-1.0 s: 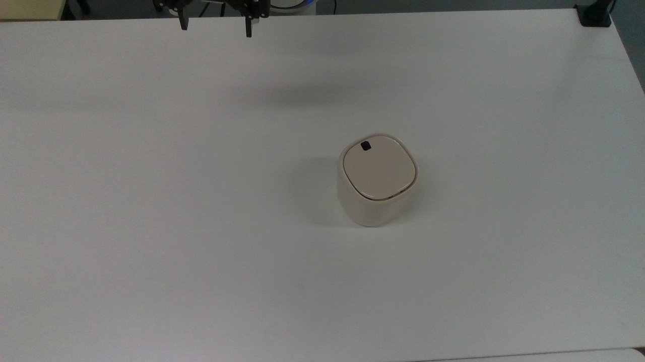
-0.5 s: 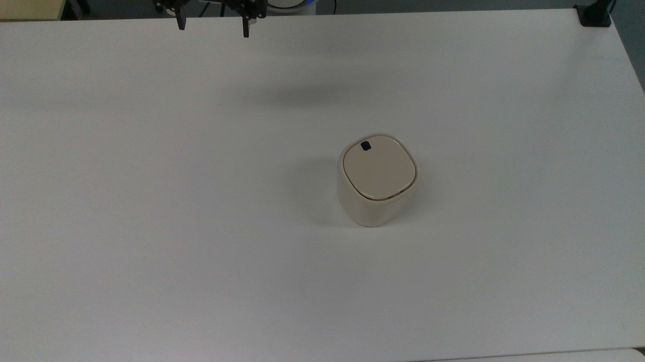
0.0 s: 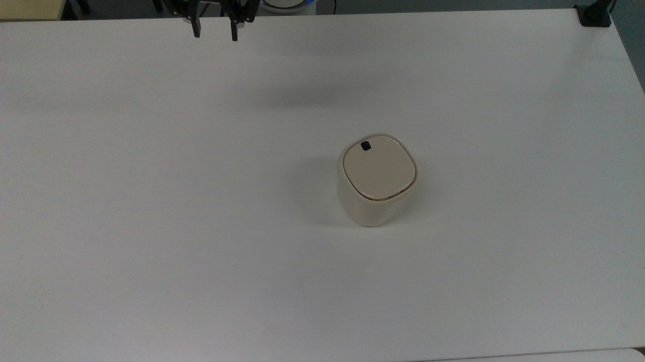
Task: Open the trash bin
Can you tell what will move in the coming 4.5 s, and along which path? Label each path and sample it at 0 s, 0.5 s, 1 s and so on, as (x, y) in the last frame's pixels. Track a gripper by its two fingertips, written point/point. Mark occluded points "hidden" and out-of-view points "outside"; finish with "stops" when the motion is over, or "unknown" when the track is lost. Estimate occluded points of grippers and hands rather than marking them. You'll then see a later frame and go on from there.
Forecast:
gripper: (200, 35)/(234, 38) (242, 56)/(242, 56) (319, 102)/(320, 102) (369, 153)/(370, 153) (368, 155)/(369, 155) (368, 155)/(369, 155) (342, 128)/(343, 128) (242, 62)/(245, 61) (201, 40)/(229, 40) (183, 34)/(241, 34)

